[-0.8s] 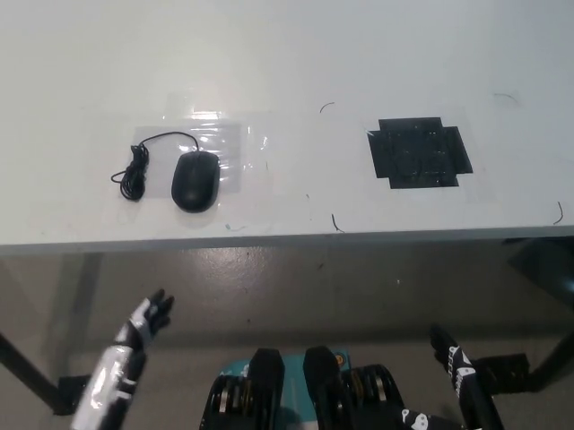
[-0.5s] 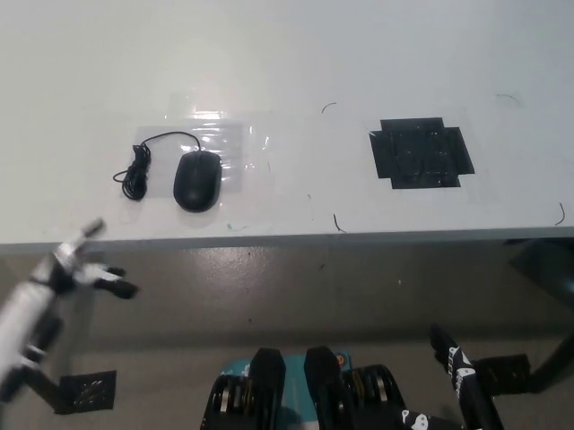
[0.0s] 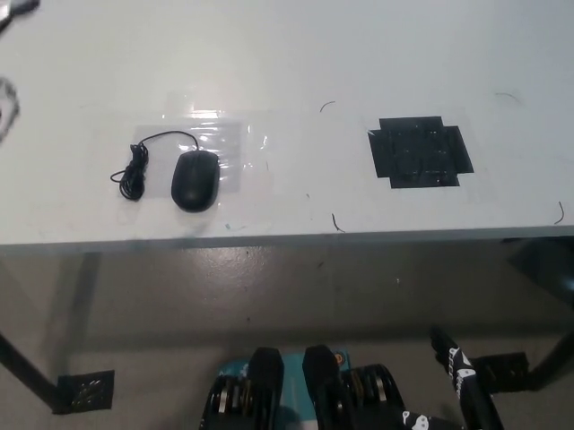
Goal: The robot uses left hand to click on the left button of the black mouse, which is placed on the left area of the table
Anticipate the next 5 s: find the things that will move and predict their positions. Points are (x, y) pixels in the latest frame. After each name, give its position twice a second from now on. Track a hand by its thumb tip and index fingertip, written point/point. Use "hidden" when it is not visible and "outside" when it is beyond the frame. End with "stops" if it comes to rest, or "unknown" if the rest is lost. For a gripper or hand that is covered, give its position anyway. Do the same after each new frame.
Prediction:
left robot hand: (39, 3)/(18, 0) (110, 17)/(95, 29) (170, 30)/(157, 56) (182, 48)/(160, 77) (195, 86)/(166, 113) (197, 99)/(164, 124) (204, 105)/(170, 128) (216, 113)/(182, 133) (227, 120)/(193, 139) (227, 125)/(193, 144) (226, 133)/(191, 151)
right robot hand: (392, 413)/(435, 328) (396, 408)/(440, 323) (401, 402)/(445, 318) (405, 399)/(449, 315) (406, 398)/(450, 314) (406, 399)/(450, 314) (406, 398)/(449, 313) (406, 397)/(449, 311) (405, 396)/(448, 310) stops

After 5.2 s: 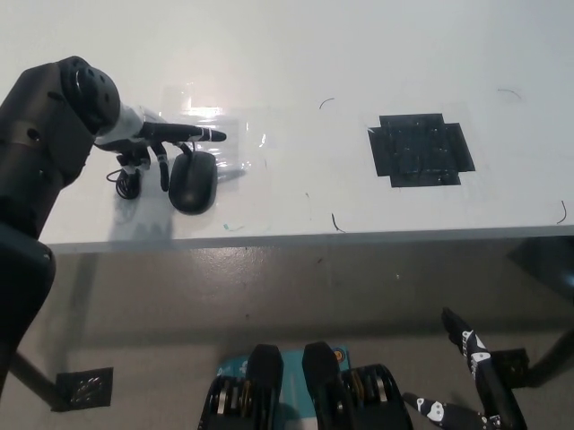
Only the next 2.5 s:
left robot hand: (226, 136)/(190, 155) (224, 138)/(189, 156) (237, 9)/(223, 41) (222, 9)/(238, 29) (237, 293)/(253, 275) (225, 384)/(246, 392)
right robot hand: (404, 395)/(445, 308) (404, 394)/(445, 307) (404, 396)/(445, 309) (404, 405)/(445, 317) (407, 426)/(446, 340) (408, 428)/(445, 351)

